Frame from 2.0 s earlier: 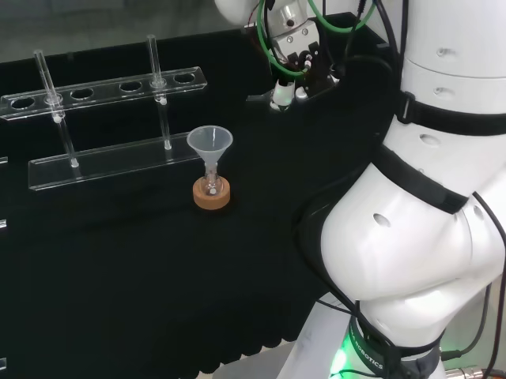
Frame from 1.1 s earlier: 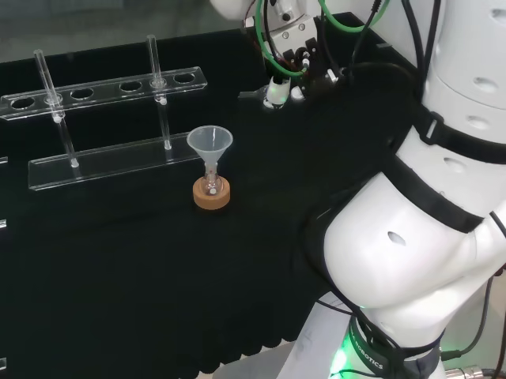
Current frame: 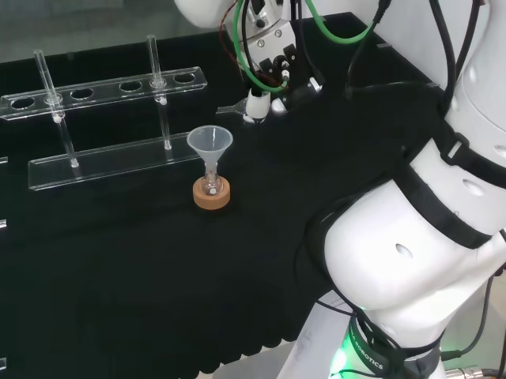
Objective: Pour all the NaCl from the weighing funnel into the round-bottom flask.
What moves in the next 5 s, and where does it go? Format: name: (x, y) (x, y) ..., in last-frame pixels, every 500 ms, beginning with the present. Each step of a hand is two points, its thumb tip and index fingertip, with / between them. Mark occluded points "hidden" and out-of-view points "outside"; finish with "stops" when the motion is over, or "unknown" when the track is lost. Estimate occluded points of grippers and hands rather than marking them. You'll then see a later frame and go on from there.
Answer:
clear glass weighing funnel: (243, 109) (242, 118) (241, 120) (240, 122) (236, 122) (237, 121) (236, 121) stops
five-fingered robot hand: (253, 118)/(253, 103) (251, 127)/(251, 111) (251, 129)/(249, 113) (250, 130)/(247, 114) (247, 130)/(244, 114) (248, 129)/(245, 114) (246, 129)/(243, 114) stops

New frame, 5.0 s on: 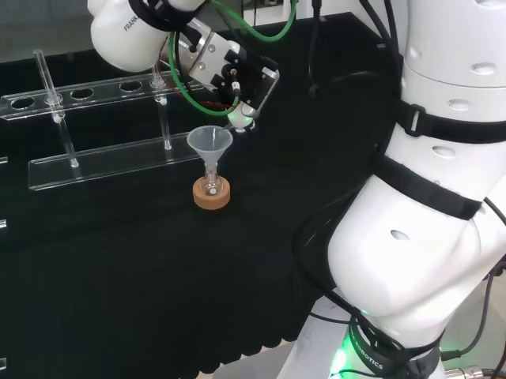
clear glass weighing funnel: (233, 123) (232, 124) (231, 124) (231, 124) (230, 124) (228, 124) (226, 124) (224, 123) stops
five-fingered robot hand: (244, 128)/(240, 114) (243, 127)/(239, 114) (243, 127)/(238, 113) (243, 127)/(238, 113) (242, 126)/(236, 113) (239, 126)/(234, 113) (237, 126)/(232, 112) stops

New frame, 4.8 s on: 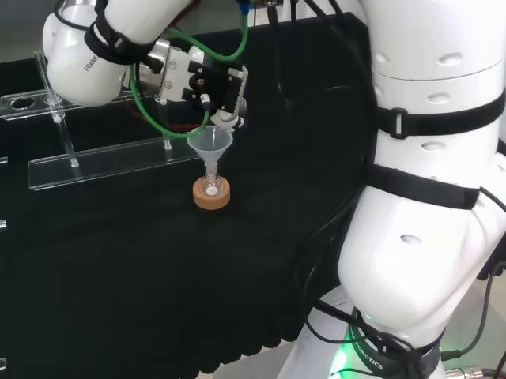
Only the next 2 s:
clear glass weighing funnel: (223, 121) (226, 118) (227, 113) (232, 108) (237, 104)
five-fingered robot hand: (232, 124)/(228, 110) (236, 122)/(232, 107) (236, 119)/(233, 104) (241, 115)/(238, 100) (246, 111)/(243, 96)

